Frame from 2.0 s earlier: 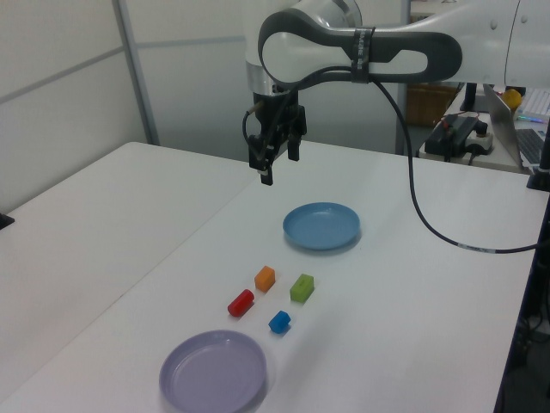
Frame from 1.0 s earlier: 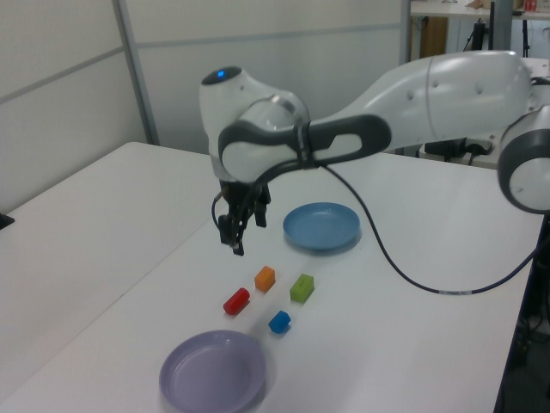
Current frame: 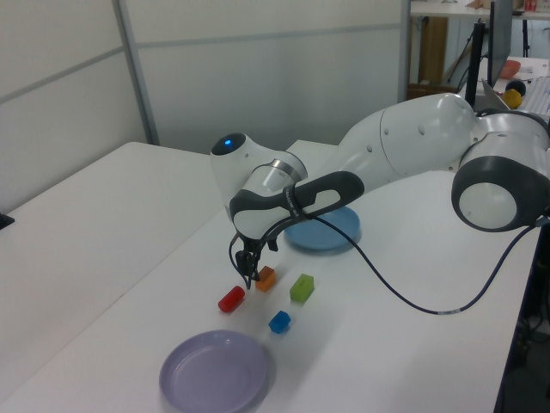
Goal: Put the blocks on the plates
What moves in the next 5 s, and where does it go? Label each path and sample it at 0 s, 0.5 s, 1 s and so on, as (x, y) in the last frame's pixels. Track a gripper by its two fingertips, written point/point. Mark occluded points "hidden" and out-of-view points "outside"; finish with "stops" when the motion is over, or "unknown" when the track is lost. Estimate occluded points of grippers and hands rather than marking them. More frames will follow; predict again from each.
orange block: (265, 279) (265, 279) (264, 278) (264, 280) (264, 279) (266, 266) (276, 230) (294, 230) (297, 230) (297, 230) hidden
gripper: (274, 251)/(257, 279) (275, 253)/(258, 281) (273, 254)/(256, 282) (273, 254)/(256, 282) (276, 264)/(262, 288) (270, 265)/(261, 281) (295, 222)/(284, 237) (307, 225)/(296, 238) (312, 198)/(295, 221) (317, 217)/(304, 242) (315, 264)/(306, 292)

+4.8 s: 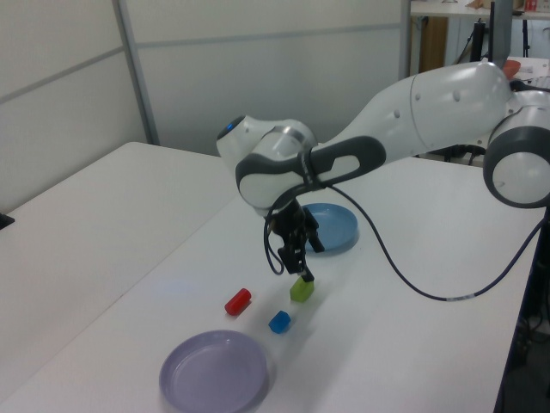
green block: (302, 288) (302, 288) (302, 288) (295, 281) (298, 225) (304, 230) (308, 234) (308, 234) (308, 234) (308, 234) hidden
gripper: (320, 253)/(311, 281) (308, 270)/(299, 297) (306, 277)/(297, 303) (297, 273)/(289, 293) (301, 218)/(289, 235) (308, 222)/(295, 239) (295, 209)/(277, 231) (257, 244)/(237, 267) (243, 280)/(221, 305) (247, 286)/(227, 314) (245, 300)/(230, 322)

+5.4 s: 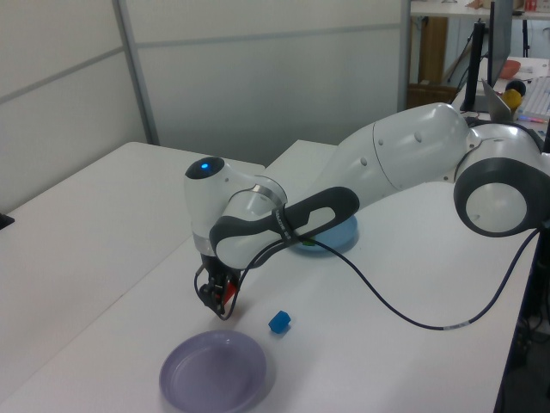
red cylinder block: (225, 293) (203, 312) (211, 380) (191, 396) stops
blue block: (279, 323) (279, 323) (279, 323) (279, 323) (279, 323) (280, 320) (283, 313) (249, 297) (218, 339) (207, 373) (206, 373)
gripper: (236, 292)/(222, 312) (212, 310)/(198, 332) (217, 314)/(197, 347) (246, 290)/(231, 323) (277, 292)/(264, 325) (288, 299)/(277, 332) (288, 310)/(284, 324) (253, 295)/(247, 308) (232, 310)/(223, 334) (229, 287)/(215, 321) (254, 216)/(236, 245)

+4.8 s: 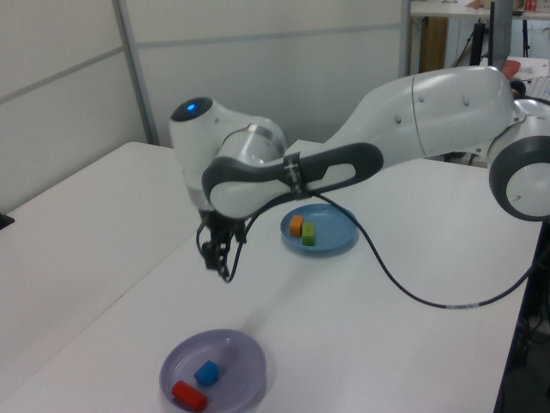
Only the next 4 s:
gripper: (242, 244)/(225, 275) (272, 198)/(252, 227) (281, 188)/(259, 214) (291, 189)/(270, 216) (292, 185)/(269, 212) (293, 181)/(270, 207) stops

